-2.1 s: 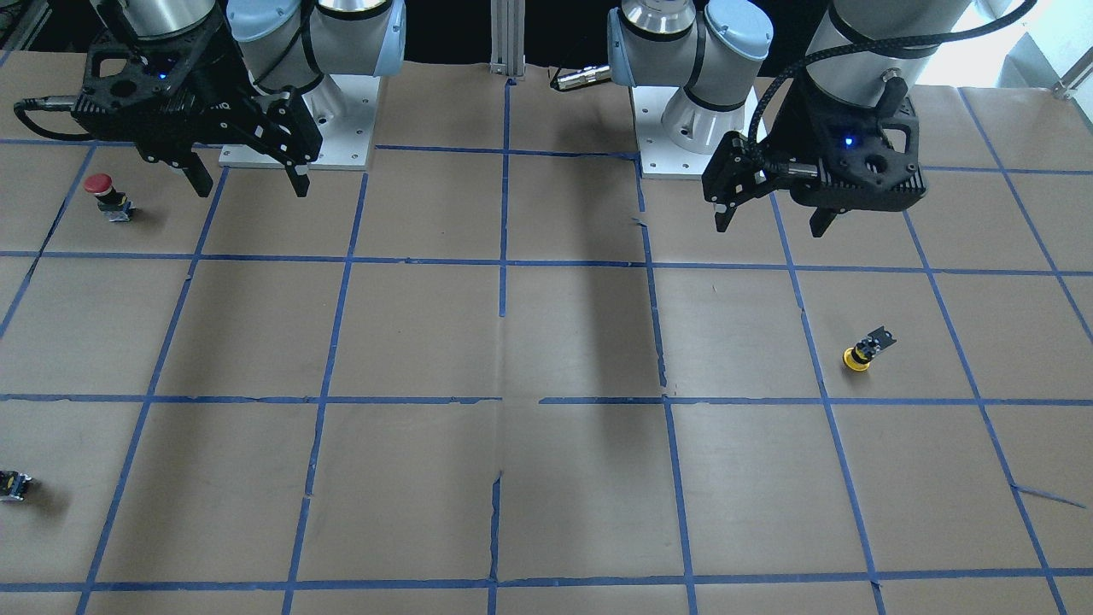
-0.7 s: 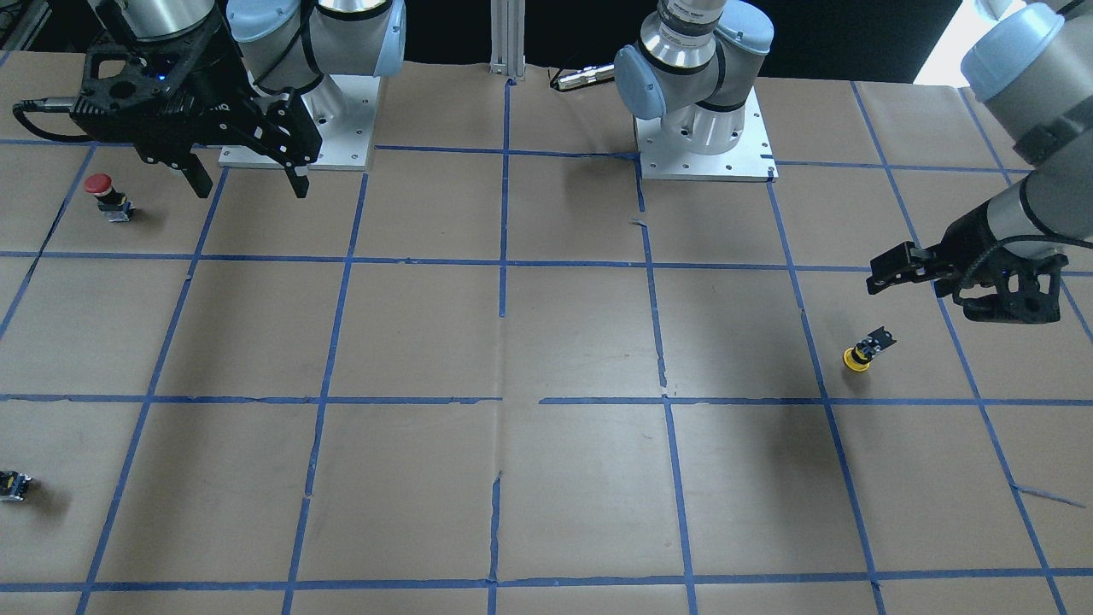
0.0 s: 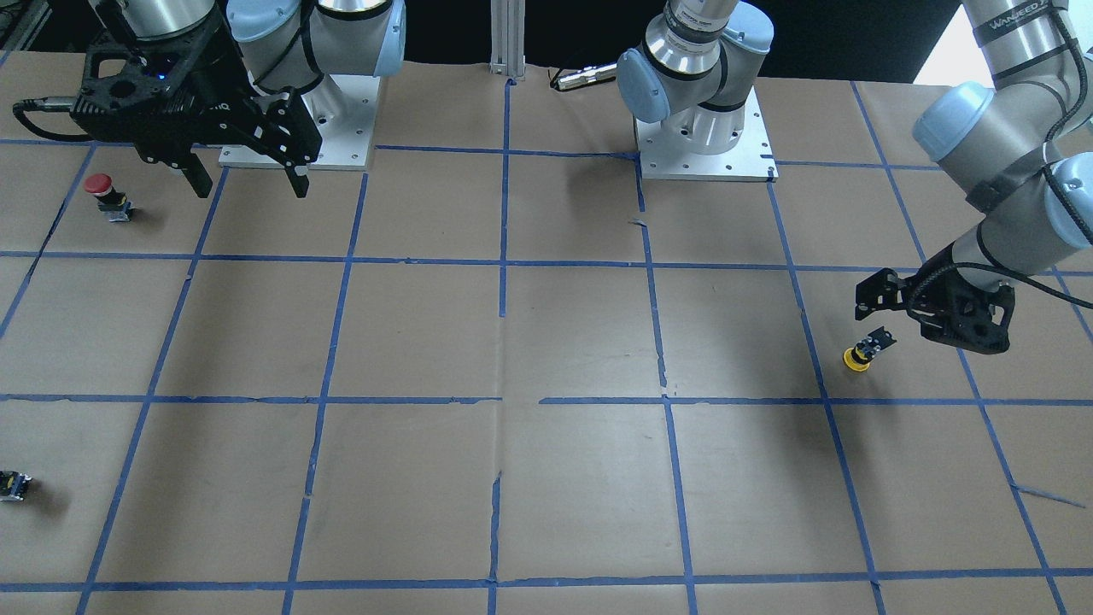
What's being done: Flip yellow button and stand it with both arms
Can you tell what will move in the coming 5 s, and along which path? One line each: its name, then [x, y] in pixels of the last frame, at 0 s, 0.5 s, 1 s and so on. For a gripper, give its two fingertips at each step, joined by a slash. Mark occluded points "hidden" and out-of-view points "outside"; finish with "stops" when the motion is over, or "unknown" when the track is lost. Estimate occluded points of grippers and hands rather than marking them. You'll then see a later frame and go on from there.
yellow push button: [869, 349] [869, 349] [869, 349] [869, 349] [869, 348] [867, 347] [874, 348] [815, 349] [738, 335] [637, 262] [537, 189]
robot's left gripper: [919, 330]/[859, 315] [921, 346]/[863, 316] [913, 368]/[864, 325] [902, 369]/[858, 327] [889, 363]/[850, 323] [884, 357]/[855, 327] [885, 352]/[869, 336] [858, 368]/[842, 349] [729, 341]/[715, 318] [582, 249]/[571, 220] [506, 164]/[502, 130]

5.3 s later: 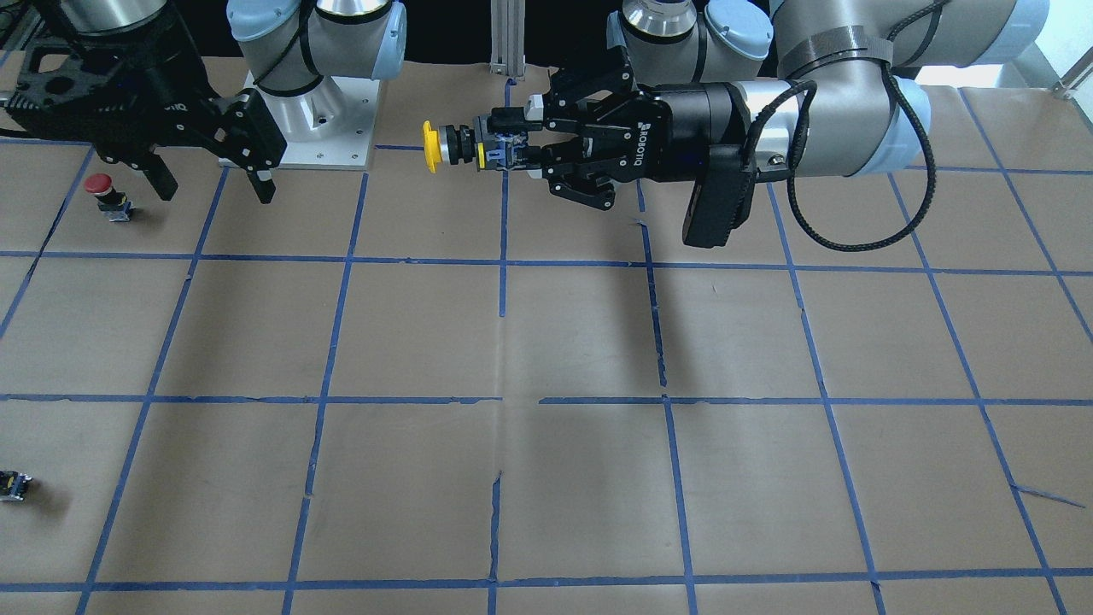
yellow push button: [476, 145] [456, 128] [440, 114] [432, 105] [427, 98] [424, 92] [421, 91] [420, 91] [414, 96] [381, 128] [347, 159]
robot's left gripper: [489, 158]/[487, 125] [464, 136]/[462, 104] [450, 127]/[448, 95] [442, 117]/[439, 85] [440, 111]/[438, 78] [439, 108]/[436, 75] [432, 105]/[429, 72] [430, 106]/[427, 72] [438, 117]/[433, 47] [515, 171]/[501, 92] [616, 231]/[580, 180]
robot's right gripper: [265, 197]/[175, 193] [236, 190]/[166, 189] [261, 135]/[245, 145] [321, 80]/[325, 108] [345, 83]/[348, 110] [368, 90]/[366, 117] [389, 88]/[386, 116] [396, 103]/[393, 119] [391, 104]/[388, 119] [374, 115]/[369, 132] [335, 156]/[324, 169]

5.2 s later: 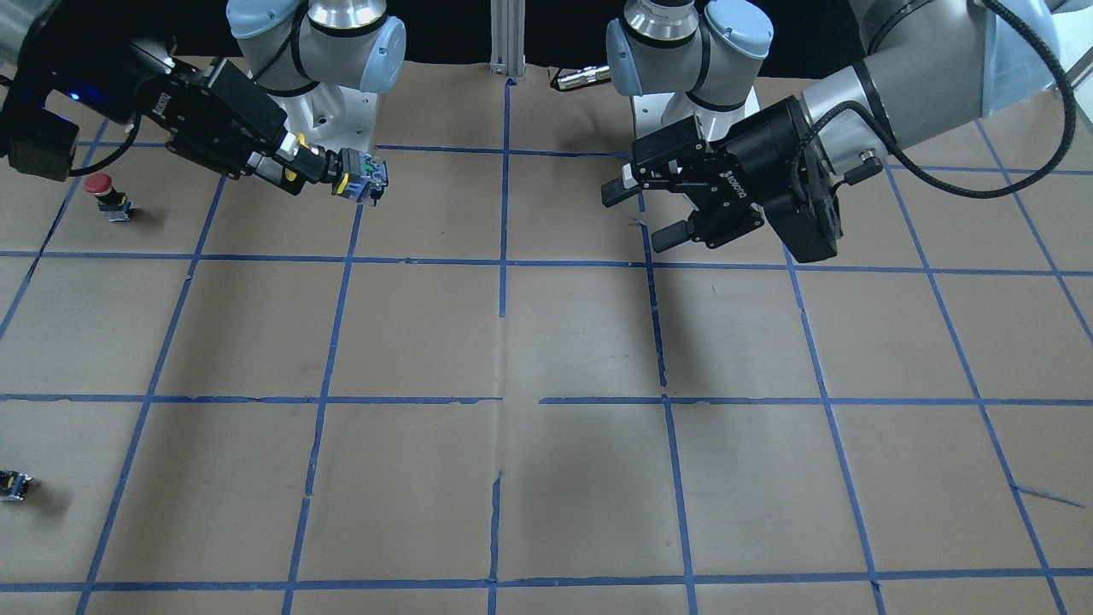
yellow push button: [336, 169] [264, 201] [170, 244] [62, 293] [35, 312] [53, 313] [68, 314] stops
robot's left gripper: [645, 243]/[600, 200] [732, 253]/[660, 229] [776, 253]/[694, 241] stops
robot's right gripper: [321, 175]/[305, 186] [262, 205]/[231, 216] [170, 249]/[136, 266] [53, 285]/[22, 305] [37, 306]/[10, 328] [61, 302]/[36, 322] [70, 287]/[27, 318] [46, 265]/outside [51, 258]/outside [71, 256]/outside [188, 259]/[97, 271]

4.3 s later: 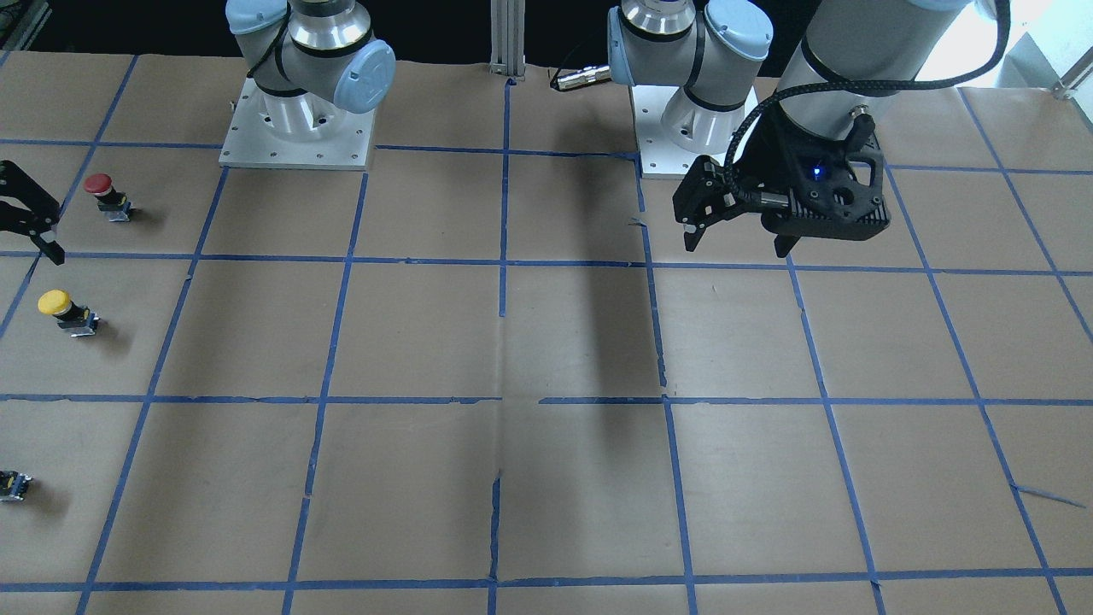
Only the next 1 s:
robot's right gripper: [54, 257]/outside [139, 261]/[47, 278] [276, 244]/[184, 250]

